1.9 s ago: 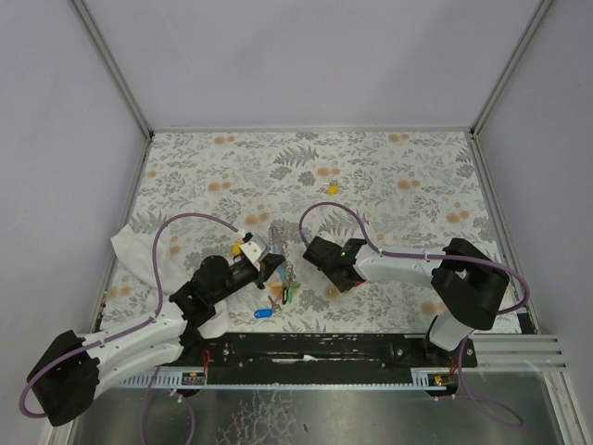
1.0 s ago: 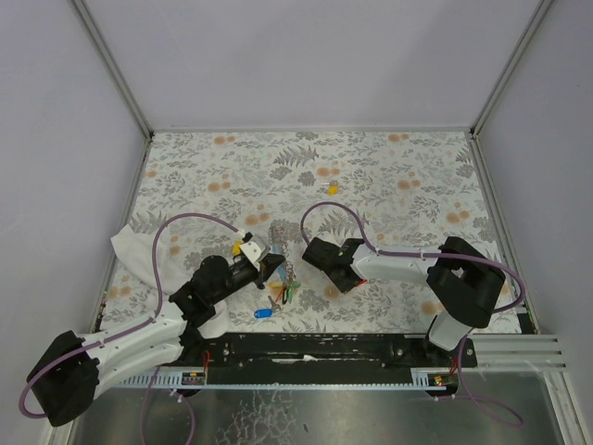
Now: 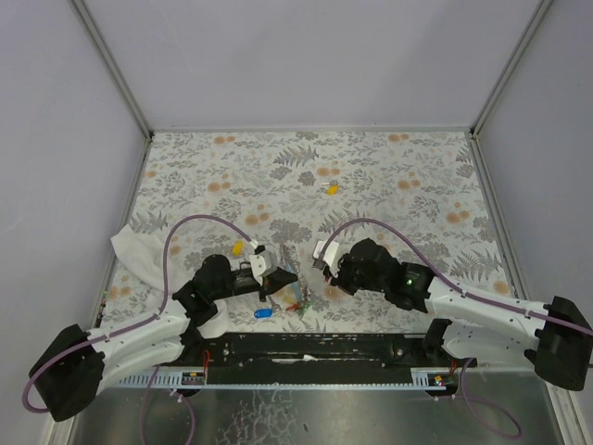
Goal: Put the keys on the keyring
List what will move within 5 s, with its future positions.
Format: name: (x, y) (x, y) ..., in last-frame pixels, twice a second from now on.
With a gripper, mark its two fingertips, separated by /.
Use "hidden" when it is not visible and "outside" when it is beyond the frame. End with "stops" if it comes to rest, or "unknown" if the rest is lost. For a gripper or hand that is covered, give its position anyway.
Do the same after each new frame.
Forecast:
key with red tag: (328, 277) (324, 281) (320, 286) stops
robot's right gripper: (327, 276)/(327, 276) (318, 283)/(318, 283) (314, 286)/(314, 286) (314, 289)/(314, 289) (311, 288)/(311, 288) (311, 286)/(311, 286) stops

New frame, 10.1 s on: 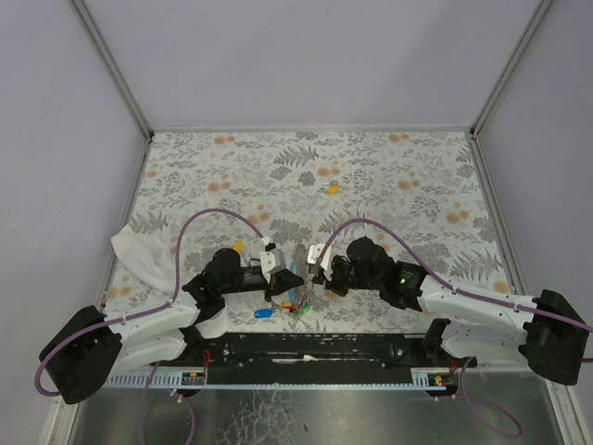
robot's left gripper: (305, 281)/(305, 281) (305, 279)/(305, 279) (305, 279)/(305, 279) (305, 279)/(305, 280) (305, 280)/(305, 280) (306, 281)/(306, 281) (307, 276)/(307, 276) (306, 267)/(306, 267) (303, 261)/(304, 262) (302, 257)/(305, 262) (312, 267)/(313, 273)
robot's right gripper: (313, 280)/(313, 280) (314, 280)/(314, 280) (313, 280)/(313, 280) (313, 280)/(313, 280) (312, 282)/(312, 282) (312, 282)/(312, 282) (312, 280)/(312, 280) (311, 276)/(311, 276) (312, 269)/(312, 269) (317, 267)/(317, 267) (317, 270)/(317, 270)

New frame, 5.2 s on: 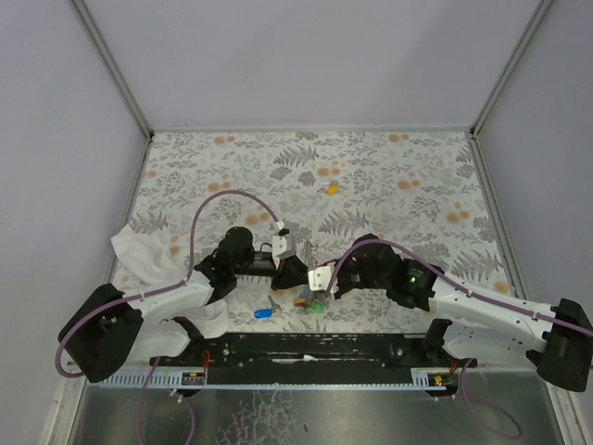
robot's left gripper: (313, 272)/(314, 279) (314, 277)/(314, 277) (311, 271)/(311, 271) (307, 266)/(307, 266) (303, 260)/(306, 264) (315, 268)/(316, 276) (317, 277)/(318, 280) (315, 272)/(315, 272) (310, 263)/(310, 263) (308, 259)/(308, 260) (304, 255)/(307, 261)

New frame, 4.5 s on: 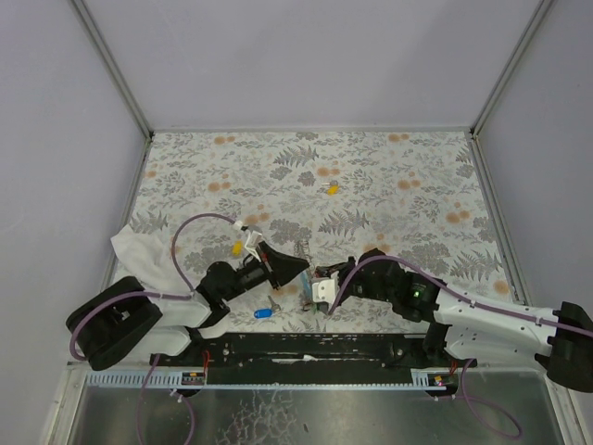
large keyring with blue handle: (307, 275) (311, 277) (313, 278) (314, 279) (314, 280) (314, 280) (315, 280) (322, 271) (329, 262) (337, 254) (340, 256)
key with red tag: (319, 273) (322, 270) (323, 270) (322, 273) (322, 274) (322, 276) (322, 277) hidden hidden hidden (373, 265)
robot's left gripper: (307, 258)/(308, 259) (306, 256)/(309, 262) (317, 268)/(318, 277) (319, 275)/(319, 282) (319, 280)/(319, 280) (318, 273)/(318, 274) (316, 267)/(316, 267) (309, 256)/(311, 261) (286, 241)/(295, 250) (254, 240)/(277, 244) (240, 240)/(267, 236)
robot's right gripper: (317, 269)/(317, 269) (322, 272)/(322, 272) (322, 274)/(322, 274) (321, 276)/(321, 276) (322, 278)/(322, 278) (324, 277)/(324, 277) (321, 275)/(321, 275) (322, 272)/(322, 272) (332, 261)/(332, 261) (364, 254)/(364, 254) (365, 259)/(385, 255)

